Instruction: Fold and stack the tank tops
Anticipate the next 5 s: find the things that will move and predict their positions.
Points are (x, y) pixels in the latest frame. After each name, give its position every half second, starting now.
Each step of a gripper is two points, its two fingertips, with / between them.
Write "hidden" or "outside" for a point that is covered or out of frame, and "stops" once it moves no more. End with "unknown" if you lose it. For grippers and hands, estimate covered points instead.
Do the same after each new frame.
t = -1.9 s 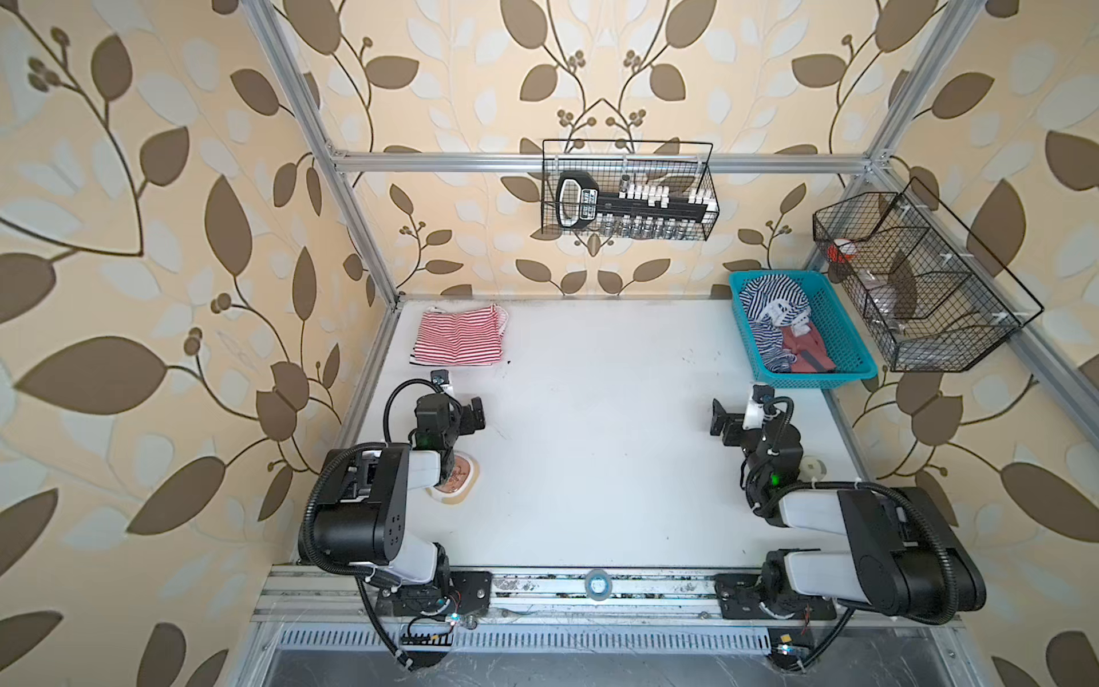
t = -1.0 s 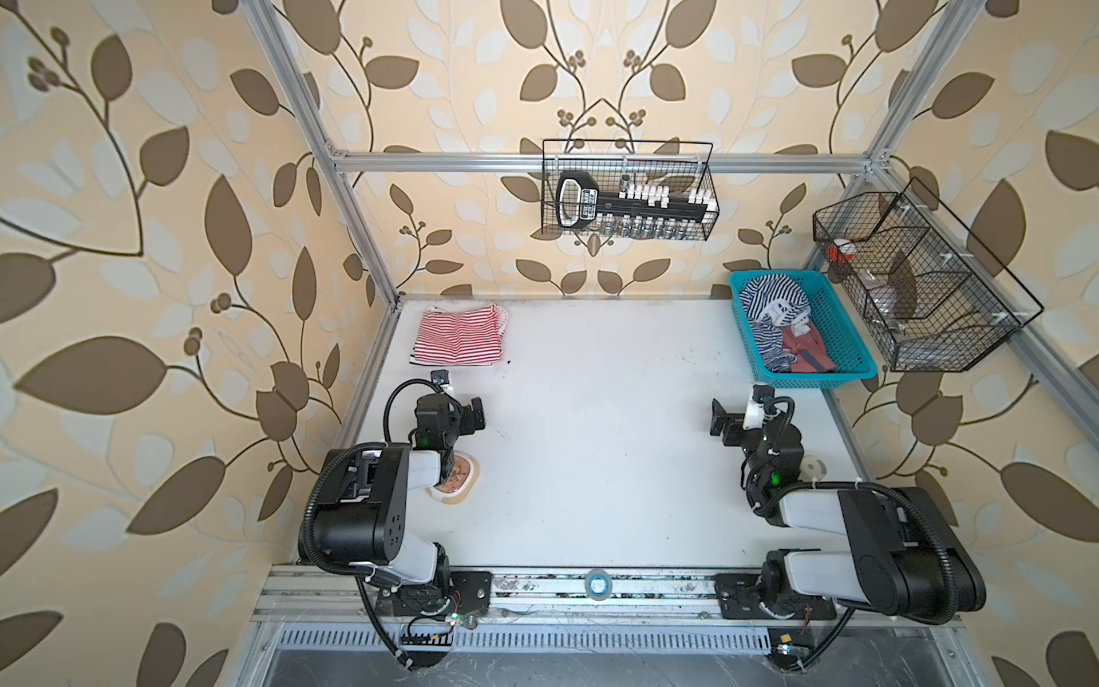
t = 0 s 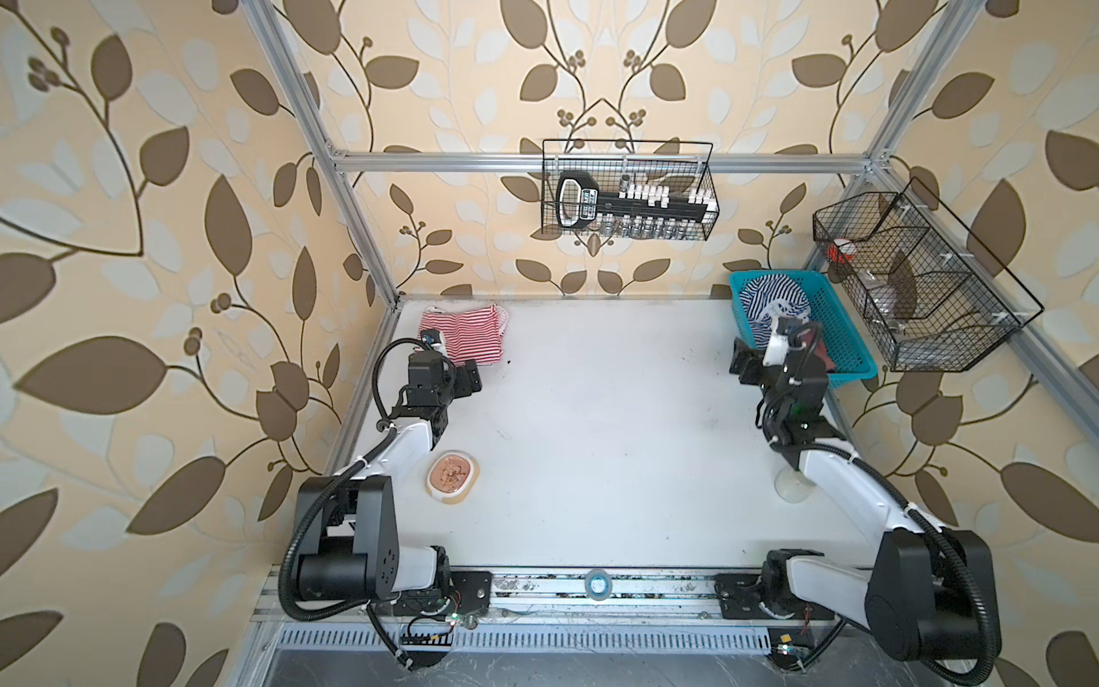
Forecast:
navy and white striped tank top: (776, 318) (776, 318) (776, 318) (776, 318) (776, 318) (776, 318) (776, 318) (774, 322) (780, 325) (782, 317) (737, 315)
robot's left gripper: (439, 371)/(476, 364) (476, 364)/(509, 358) (483, 362)/(515, 358) (486, 365)/(518, 360) stops
robot's right gripper: (738, 339)/(778, 342) (761, 324)/(787, 328) (773, 327)/(795, 334) (768, 321)/(786, 328) (766, 315)/(780, 322) (769, 320)/(779, 325) (768, 334)/(769, 334) (774, 322)/(774, 322) (783, 287)/(783, 287) (818, 234)/(818, 234) (793, 194)/(794, 194)

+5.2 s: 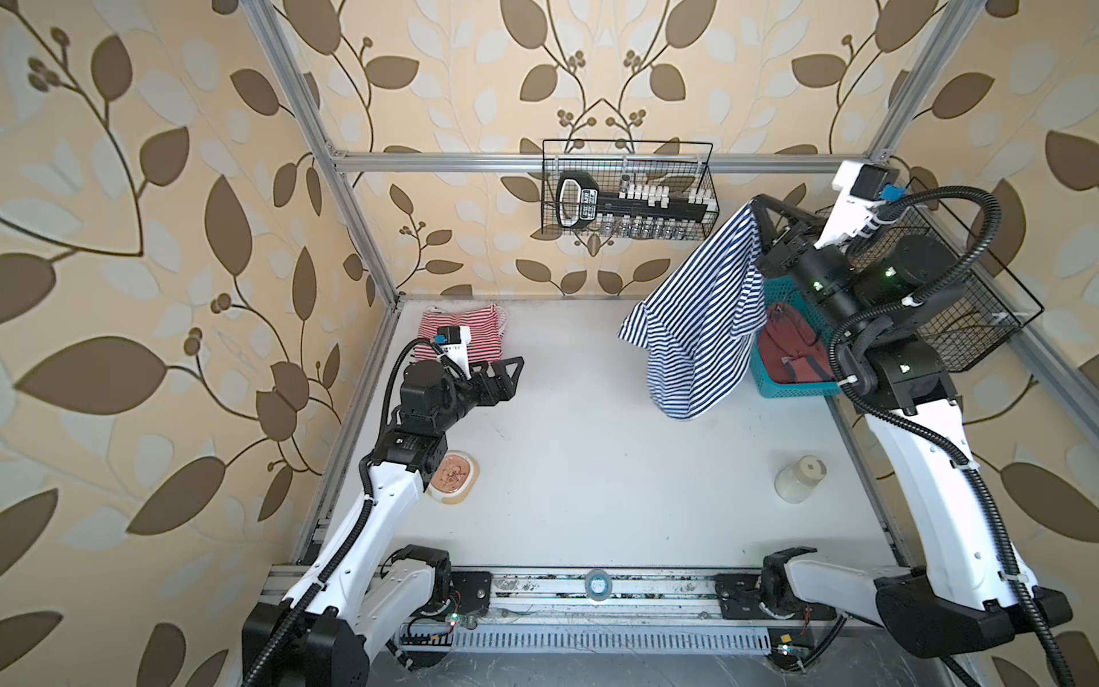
navy and white striped tank top: (702, 319) (627, 395) (627, 398) (627, 398) (627, 398) (627, 398) (627, 398) (627, 398) (630, 391) (631, 377) (629, 360)
robot's left gripper: (489, 363)/(522, 360) (495, 371)/(528, 369) (540, 401)/(573, 403) (567, 448)/(596, 452) (584, 463)/(604, 466) (589, 463)/(605, 465) (594, 465)/(602, 466) (597, 467)/(597, 467) (582, 423)/(582, 423) (530, 331)/(531, 331) (494, 283)/(495, 283)
robot's right gripper: (754, 199)/(755, 199) (659, 313)/(660, 313) (658, 327)/(671, 332) (670, 377)/(681, 378) (671, 400)/(682, 401) (658, 404)/(669, 404) (653, 395)/(663, 396) (663, 397)/(663, 397) (698, 354)/(699, 354) (730, 304)/(730, 304) (774, 261)/(774, 261)

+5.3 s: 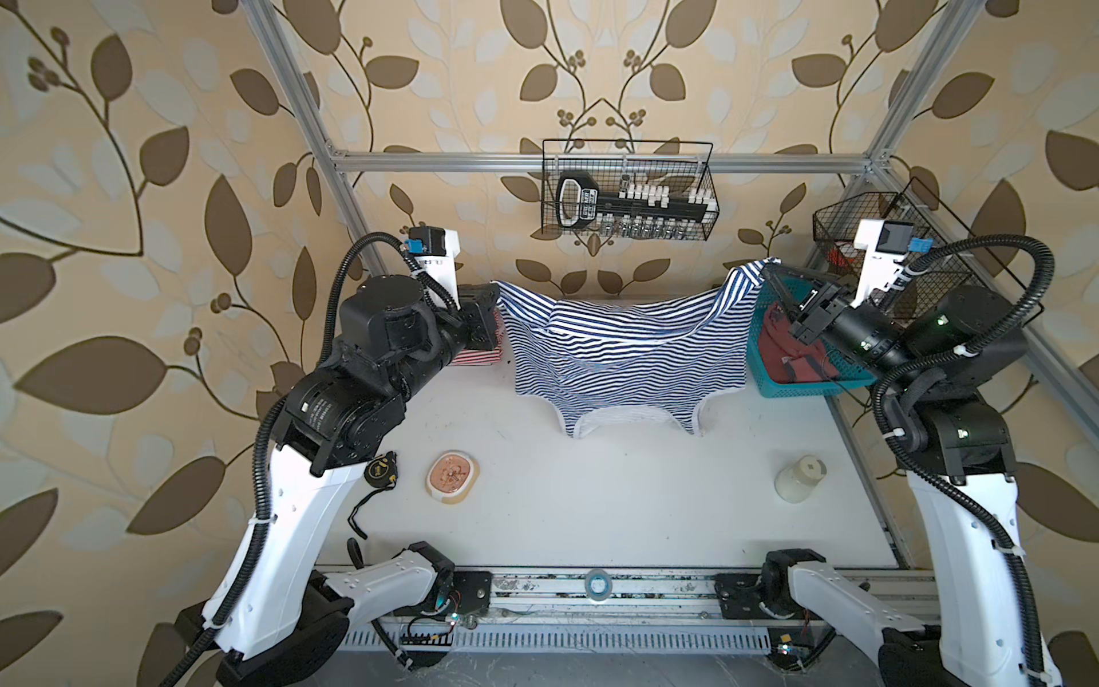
navy and white striped tank top: (629, 350) (627, 400) (620, 429) (620, 431) (620, 431) (620, 431) (620, 431) (620, 431) (630, 420) (654, 391) (646, 378)
robot's left gripper: (497, 289)/(497, 289) (536, 365)/(536, 365) (551, 436)/(552, 436) (552, 439)/(571, 436) (541, 452)/(561, 449) (547, 450)/(563, 447) (545, 459)/(559, 457) (554, 454)/(555, 454) (555, 421)/(555, 421) (536, 373)/(537, 373) (499, 330)/(499, 330)
robot's right gripper: (765, 266)/(766, 266) (712, 333)/(712, 333) (692, 395)/(692, 395) (692, 398)/(692, 398) (694, 396)/(694, 397) (693, 396)/(694, 396) (693, 395)/(693, 395) (693, 394)/(693, 394) (705, 365)/(706, 365) (741, 310)/(742, 310) (785, 281)/(786, 280)

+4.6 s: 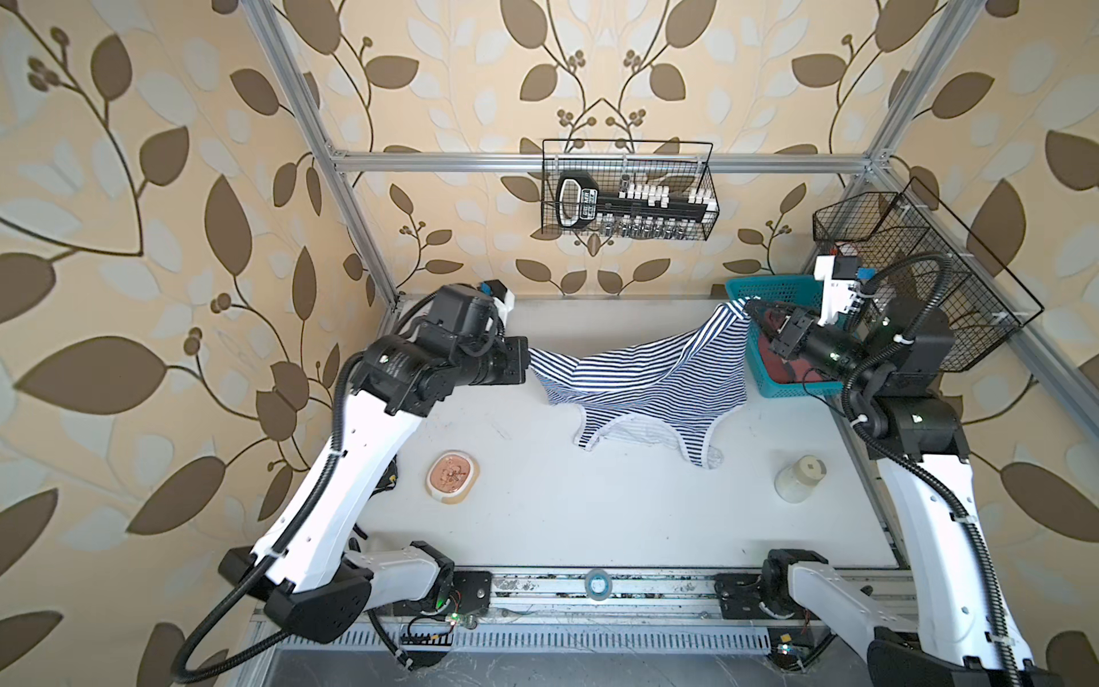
navy and white striped tank top: (659, 385) (642, 376) (610, 311) (615, 309) (613, 424) (618, 431) (620, 434) (622, 436) (622, 436) (623, 436) (629, 431)
robot's left gripper: (528, 360)/(529, 360) (503, 325)/(504, 325) (496, 233)/(496, 233) (523, 302)/(524, 302) (546, 489)/(549, 488) (536, 509)/(544, 506) (550, 473)/(559, 469) (588, 381)/(593, 380) (572, 389)/(577, 388) (560, 393)/(564, 391) (551, 419)/(554, 416)
robot's right gripper: (748, 303)/(748, 303) (778, 275)/(778, 275) (732, 232)/(732, 232) (725, 277)/(725, 278) (706, 430)/(706, 430) (718, 458)/(720, 459) (739, 458)/(744, 460) (696, 460)/(701, 462) (674, 451)/(679, 454) (669, 432)/(671, 432) (663, 397)/(664, 397)

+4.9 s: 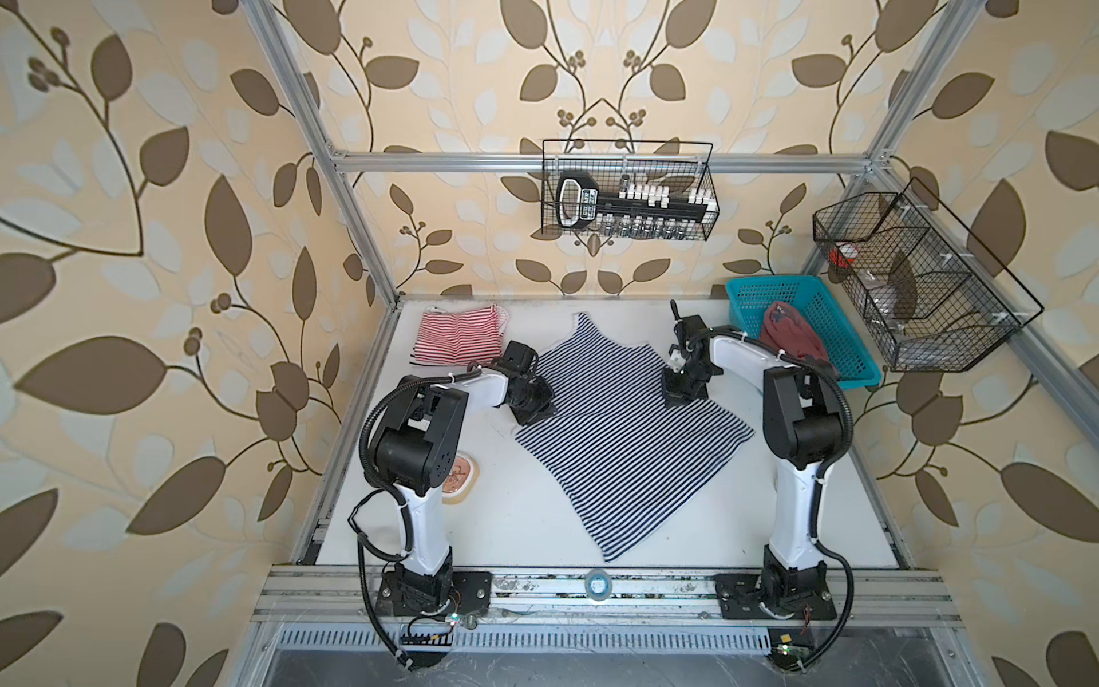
navy and white striped tank top: (629, 433) (630, 423) (629, 421) (629, 421) (624, 419) (608, 409) stops
robot's left gripper: (553, 413)/(556, 411) (552, 433)/(555, 429) (570, 435)/(576, 429) (567, 347)/(572, 344) (565, 373)/(566, 372) (540, 372)/(542, 371) (538, 376)/(541, 373) (540, 353)/(552, 347) (541, 460)/(558, 458) (549, 479)/(568, 477) (544, 489)/(564, 485)
robot's right gripper: (666, 405)/(666, 405) (652, 370)/(653, 370) (657, 363)/(660, 364) (676, 385)/(679, 385) (679, 425)/(681, 426) (676, 422)/(678, 422) (681, 406)/(682, 406) (700, 391)/(707, 392) (709, 468)/(720, 471) (714, 477)/(727, 482) (712, 479)/(725, 485)

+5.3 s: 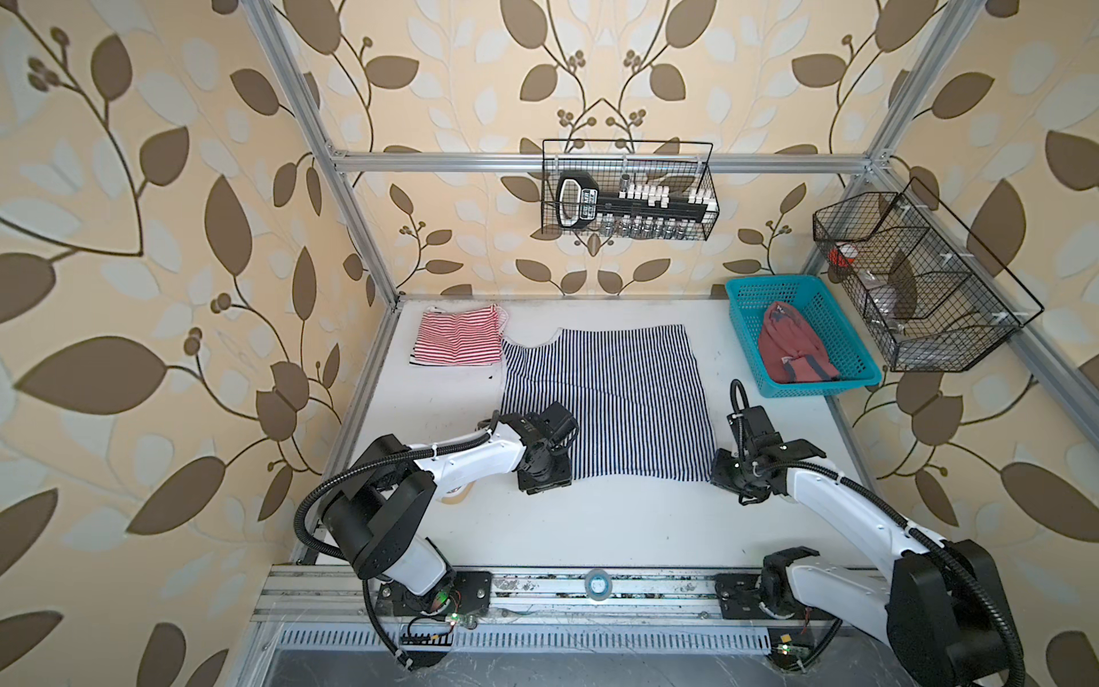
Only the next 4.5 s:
robot's left gripper: (546, 486)/(566, 482) (548, 484)/(565, 479) (560, 478)/(565, 477) (563, 478)/(564, 477) (563, 478)/(564, 477) (563, 478)/(563, 478) (561, 471)/(562, 471) (567, 461)/(568, 461) stops
robot's right gripper: (712, 477)/(725, 482) (713, 480)/(722, 483) (715, 480)/(720, 483) (717, 483)/(719, 484) (711, 481)/(718, 483) (713, 483)/(713, 483) (715, 467)/(716, 468) (711, 456)/(717, 458) (711, 481)/(721, 484) (712, 493)/(722, 497)

